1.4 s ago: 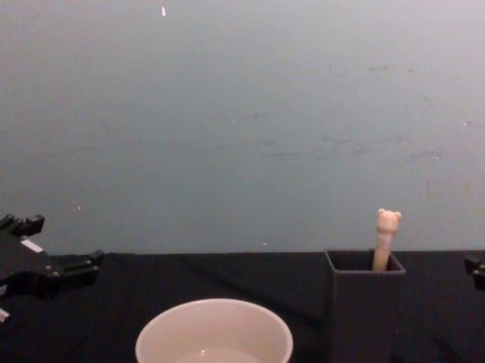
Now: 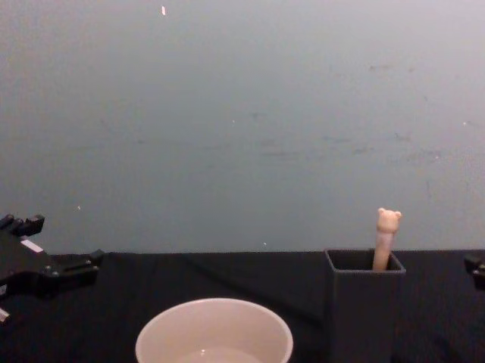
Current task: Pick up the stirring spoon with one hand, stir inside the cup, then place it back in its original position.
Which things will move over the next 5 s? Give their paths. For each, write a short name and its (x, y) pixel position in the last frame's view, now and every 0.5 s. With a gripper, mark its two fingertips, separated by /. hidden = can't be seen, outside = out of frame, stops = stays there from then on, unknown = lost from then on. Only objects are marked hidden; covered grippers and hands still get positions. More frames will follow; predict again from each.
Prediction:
spoon with bear-shaped handle: (377, 289) (377, 289) (377, 289) (377, 289) (377, 289) (377, 289) (377, 289) (377, 289) (377, 289) (372, 256) (379, 175)
robot's right gripper: (474, 263)/outside (474, 263)/outside (465, 249)/outside (430, 227)/(473, 207) (381, 241)/(414, 220) (354, 242)/(386, 220) (355, 241)/(386, 220) (360, 235)/(379, 223) (369, 232)/(376, 227) (368, 205)/(376, 201) (385, 108)/(392, 105)

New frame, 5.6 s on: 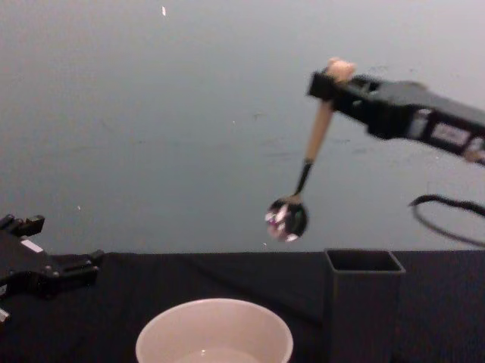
spoon with bear-shaped handle: (311, 152) (250, 226) (225, 281) (219, 296) (243, 297) (228, 303) (211, 309) (227, 311) (243, 314) (240, 323) (214, 306)
robot's right gripper: (316, 84)/(325, 81) (246, 157)/(254, 150) (213, 221)/(222, 211) (201, 243)/(210, 233) (230, 237)/(238, 227) (220, 265)/(228, 252) (197, 249)/(206, 238) (230, 232)/(239, 222) (243, 238)/(252, 229) (225, 270)/(233, 258) (201, 245)/(210, 234)

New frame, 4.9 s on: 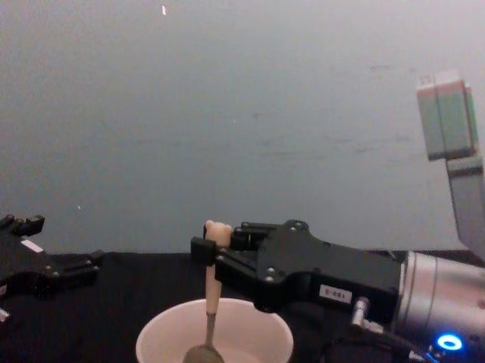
spoon with bear-shaped handle: (211, 307) (232, 300) (249, 306) (246, 323) (206, 320) (220, 313) (243, 305) (246, 315) (215, 313) (222, 297) (234, 272)
robot's right gripper: (199, 247)/(208, 236) (223, 237)/(232, 228) (240, 244)/(249, 234) (237, 271)/(245, 259) (187, 260)/(197, 249) (209, 234)/(218, 225) (229, 235)/(238, 226) (241, 252)/(250, 242) (193, 258)/(202, 247) (209, 235)/(219, 226) (219, 234)/(229, 225)

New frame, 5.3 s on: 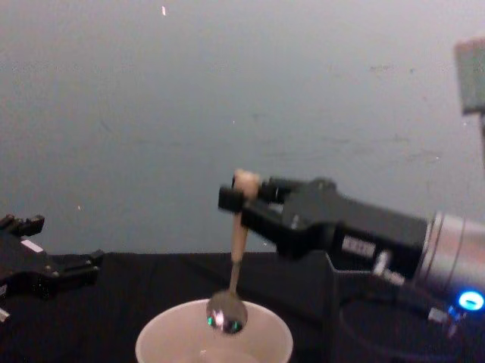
spoon with bear-shaped handle: (236, 256) (289, 222) (343, 189) (383, 168) (375, 201) (373, 249) (372, 279) (373, 287) (370, 290) stops
robot's right gripper: (226, 198)/(236, 189) (281, 79)/(290, 72) (365, 60)/(374, 54) (386, 100)/(394, 94) (374, 133)/(382, 126) (367, 186)/(376, 181) (364, 222)/(374, 217) (364, 229)/(373, 225) (354, 230)/(378, 220) (346, 234)/(387, 216) (377, 143)/(424, 133)

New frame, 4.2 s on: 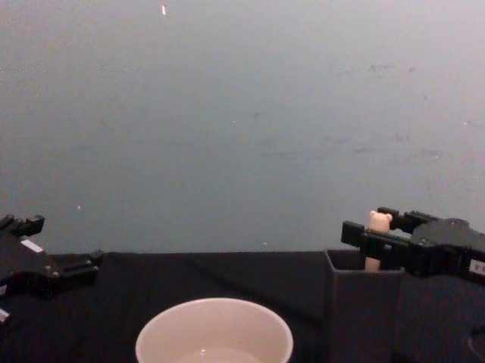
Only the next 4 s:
robot's right gripper: (350, 232)/(381, 217) (347, 228)/(389, 209) (412, 137)/(467, 130) (419, 249)/(474, 237) (415, 258)/(470, 245) stops

